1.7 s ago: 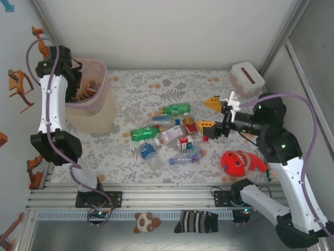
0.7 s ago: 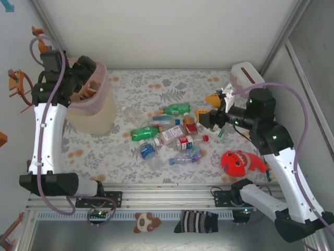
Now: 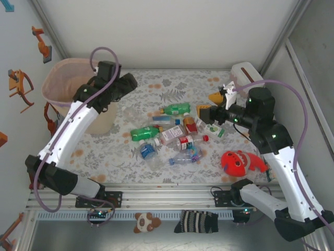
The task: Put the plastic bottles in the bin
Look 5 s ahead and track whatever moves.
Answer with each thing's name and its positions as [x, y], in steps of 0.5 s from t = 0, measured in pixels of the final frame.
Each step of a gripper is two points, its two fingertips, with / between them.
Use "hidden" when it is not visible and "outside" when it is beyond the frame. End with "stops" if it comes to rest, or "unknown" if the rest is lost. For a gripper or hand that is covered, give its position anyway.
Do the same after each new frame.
clear unlabelled bottle with white cap: [135, 118] [135, 118] [135, 118] [136, 118] hidden hidden hidden [130, 65] [109, 68] [79, 73] [69, 80]
robot's left gripper: [118, 88]/[131, 81] [126, 109]/[138, 100] [132, 119]/[142, 108] [134, 125]/[144, 114] [135, 125]/[143, 116] [134, 123]/[141, 115] [135, 101]/[143, 94] [137, 82]/[146, 81] [102, 77]/[114, 79] [66, 84]/[81, 87] [60, 90]/[73, 92]

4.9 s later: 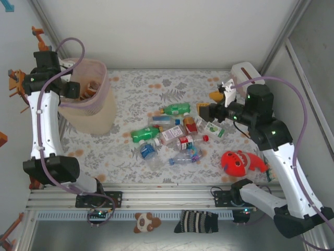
amber tea bottle with red and gold label: [190, 125] [190, 125] [190, 125] [190, 125] [190, 125] [190, 125] [190, 125] [190, 125] [190, 125] [191, 125] [193, 117]
robot's left gripper: [60, 88]/[74, 91] [60, 98]/[75, 100] [61, 99]/[82, 100] [61, 91]/[82, 91] [73, 88]/[91, 86] [92, 98]/[108, 97] [96, 107]/[111, 105] [92, 97]/[108, 96] [94, 95]/[109, 95] [94, 95]/[109, 94] [95, 92]/[109, 91]
robot's right gripper: [197, 105]/[209, 96] [197, 106]/[208, 97] [198, 108]/[209, 99] [200, 106]/[212, 99] [202, 109]/[215, 105] [198, 110]/[208, 109] [192, 114]/[200, 113] [187, 114]/[194, 112] [183, 116]/[190, 115] [184, 118]/[189, 117] [186, 108]/[191, 107]

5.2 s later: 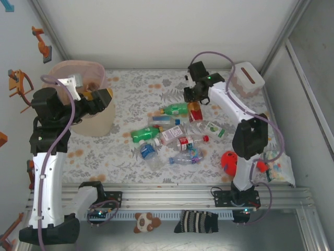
amber tea bottle with red and gold label: [195, 111] [195, 104] [192, 102] [190, 103] [190, 105] [190, 106] [190, 106] [184, 102] [148, 82] [103, 74] [71, 78]
robot's left gripper: [98, 91]/[111, 91] [115, 85]/[126, 89] [148, 86]/[155, 98] [180, 95]/[181, 115] [191, 104]/[189, 122] [192, 105]/[189, 123] [192, 107]/[189, 121] [186, 104]/[185, 117] [145, 80]/[153, 89] [98, 77]/[110, 81] [66, 83]/[79, 84]
robot's right gripper: [187, 98]/[192, 98] [189, 85]/[194, 84] [188, 82]/[192, 78] [184, 90]/[186, 84] [187, 91]/[188, 85] [187, 92]/[189, 85] [187, 93]/[188, 86] [190, 97]/[196, 80] [197, 94]/[208, 78] stops

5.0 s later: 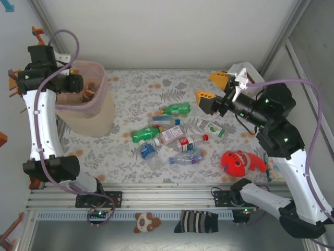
amber tea bottle with red and gold label: [71, 78] [65, 88] [65, 95] [64, 97] stops
robot's left gripper: [66, 83]/[79, 84] [59, 89]/[72, 90] [60, 95]/[78, 96] [62, 87]/[80, 87] [68, 79]/[85, 78] [102, 90]/[115, 91] [123, 119]/[138, 119] [135, 141]/[150, 137] [142, 160]/[155, 153] [144, 164]/[156, 157] [145, 167]/[156, 160]
robot's right gripper: [197, 92]/[209, 78] [196, 92]/[208, 77] [197, 91]/[209, 77] [200, 92]/[214, 78] [194, 98]/[207, 88] [192, 105]/[205, 96] [193, 109]/[205, 101] [194, 113]/[205, 105] [192, 115]/[204, 107] stops

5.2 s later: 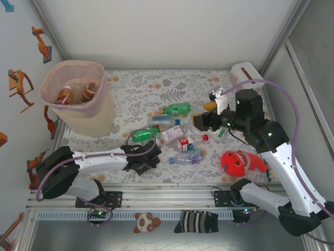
clear bottle with blue label and white cap: [150, 155] [150, 154] hidden [120, 95] [91, 75] [80, 70] [83, 73] [85, 80] [86, 88] [85, 100] hidden
robot's left gripper: [145, 167]/[155, 161] [144, 162]/[154, 157] [139, 143]/[149, 139] [124, 113]/[134, 109] [99, 87]/[107, 79] [82, 75]/[84, 63] [88, 78]/[87, 67] [86, 83]/[83, 66] [78, 77]/[76, 61] [85, 70]/[88, 56] [110, 82]/[120, 74]
robot's right gripper: [192, 117]/[203, 108] [192, 117]/[203, 108] [194, 116]/[206, 107] [194, 114]/[206, 105] [194, 113]/[206, 105] [194, 111]/[206, 104] [193, 110]/[205, 103] [193, 110]/[205, 102] [194, 110]/[206, 102] [195, 110]/[207, 103] [197, 113]/[211, 109]

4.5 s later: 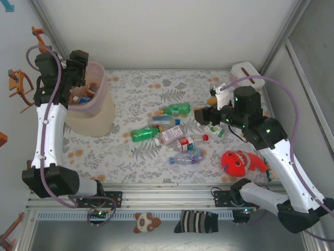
clear bottle with white and green lime label: [211, 128] [211, 128] [211, 128] [211, 128] [211, 128] [211, 128] [214, 128] [216, 120] [208, 115] [196, 109] [194, 109]
robot's left gripper: [85, 70]/[88, 56] [110, 83]/[120, 75] [118, 103]/[130, 98] [117, 110]/[129, 105] [115, 110]/[127, 106] [112, 110]/[125, 106] [110, 111]/[123, 107] [116, 106]/[127, 104] [135, 103]/[147, 106] [164, 98]/[176, 105] [185, 103]/[195, 112]
robot's right gripper: [195, 110]/[207, 103] [197, 113]/[211, 110] [197, 127]/[209, 121] [195, 127]/[203, 118] [196, 129]/[203, 121] [198, 131]/[203, 124] [201, 127]/[206, 122] [203, 111]/[208, 107] [199, 98]/[207, 96] [197, 89]/[204, 90] [194, 90]/[200, 92]

